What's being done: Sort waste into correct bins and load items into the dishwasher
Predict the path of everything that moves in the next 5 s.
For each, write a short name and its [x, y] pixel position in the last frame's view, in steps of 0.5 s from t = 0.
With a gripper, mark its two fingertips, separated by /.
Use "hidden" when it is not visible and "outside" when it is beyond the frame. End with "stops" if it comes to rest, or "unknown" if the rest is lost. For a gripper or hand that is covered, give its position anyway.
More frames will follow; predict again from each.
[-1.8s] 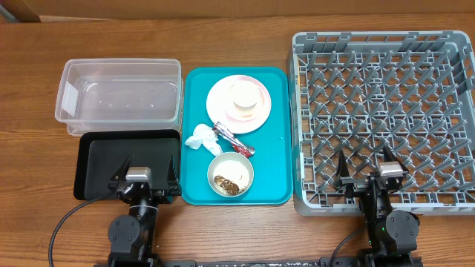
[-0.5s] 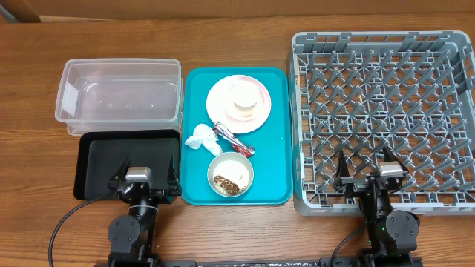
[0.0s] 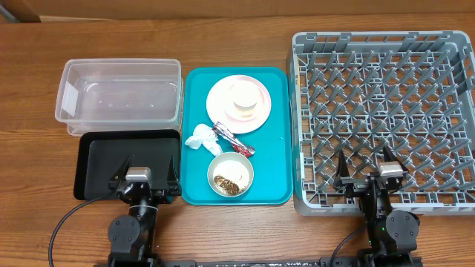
robot's left gripper: [131, 157]/[171, 157] [131, 157]/[171, 157] [131, 157]/[171, 157] [133, 152]/[173, 155] [132, 150]/[175, 157] [159, 144]/[197, 142] [193, 135]/[193, 135] [195, 129]/[209, 129] [192, 135]/[215, 135] [196, 143]/[217, 146] [207, 148]/[208, 148]

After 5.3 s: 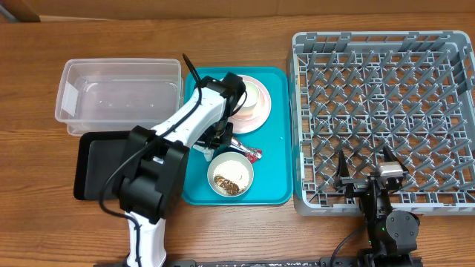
crumpled white napkin: [204, 145] [185, 121] [134, 102] [137, 102] [140, 107] stops
robot's left gripper: [208, 147]/[208, 147] [186, 109]/[187, 109] [129, 96]/[129, 96] [113, 104]/[133, 93] [133, 96]/[150, 85] [203, 121]/[224, 116] [219, 144]/[235, 140] [219, 149]/[232, 143] [218, 151]/[229, 146] stops

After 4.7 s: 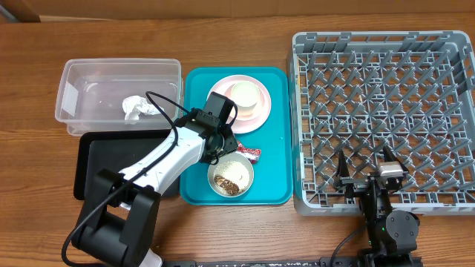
red and silver wrapper: [237, 147] [237, 147] [237, 148] [229, 138] [221, 127] [172, 108] [126, 101] [120, 109] [115, 115] stops
robot's left gripper: [218, 150]/[230, 145] [217, 150]/[228, 145] [221, 147]/[225, 146] [224, 142]/[224, 142] [212, 121]/[212, 120] [145, 95]/[145, 95] [102, 101]/[103, 100] [94, 108]/[95, 107] [99, 102]/[108, 91] [115, 85]/[115, 85] [132, 99]/[132, 98]

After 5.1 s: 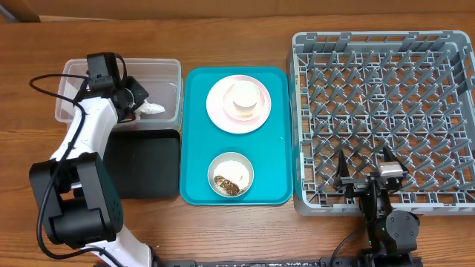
robot's left gripper: [137, 98]/[137, 97] [150, 91]/[150, 90] [185, 99]/[186, 99] [258, 141]/[258, 141] [267, 164]/[276, 167] [250, 165]/[267, 169] [247, 173]/[263, 176] [244, 177]/[260, 181] [246, 178]/[257, 181] [248, 178]/[254, 179] [250, 179]/[251, 179]

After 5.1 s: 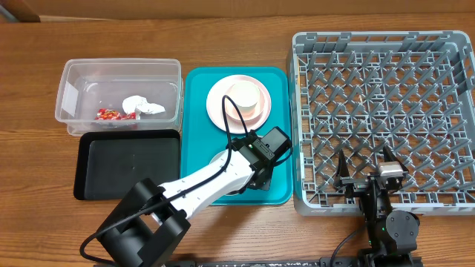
grey bowl: [229, 173] [225, 169] [210, 154] [184, 148] [151, 144] [142, 146] [127, 145] [123, 142] [137, 135] [131, 130] [122, 129]
brown food piece: [226, 184] [220, 180] [204, 164] [180, 159] [148, 154] [137, 155] [111, 175] [100, 179] stops
white rice: hidden hidden [211, 154] [185, 149] [151, 145] [139, 150] [121, 172] [122, 177] [125, 171] stops
robot's left gripper: [250, 178]/[250, 178] [243, 177]/[243, 177] [235, 160]/[235, 160] [207, 148]/[207, 148] [163, 134]/[163, 134] [150, 135]/[150, 135] [127, 138]/[127, 138] [122, 136]/[122, 136] [135, 131]/[135, 131] [130, 123]/[130, 123] [115, 125]/[115, 125]

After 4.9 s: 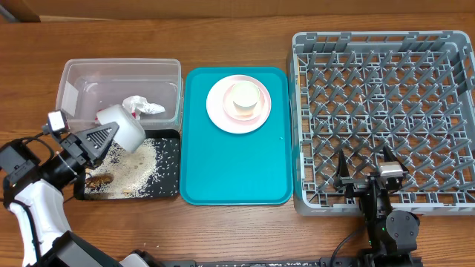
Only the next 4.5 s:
grey bowl: [122, 128] [122, 131] [151, 133] [198, 152] [220, 162] stops
robot's left gripper: [116, 125]/[116, 125] [116, 126]/[116, 126] [150, 125]/[150, 125] [227, 140]/[227, 140] [240, 166]/[240, 166] [224, 162]/[241, 164] [212, 115]/[226, 113] [224, 104]/[233, 101] [228, 97]/[241, 94] [235, 101]/[237, 100]

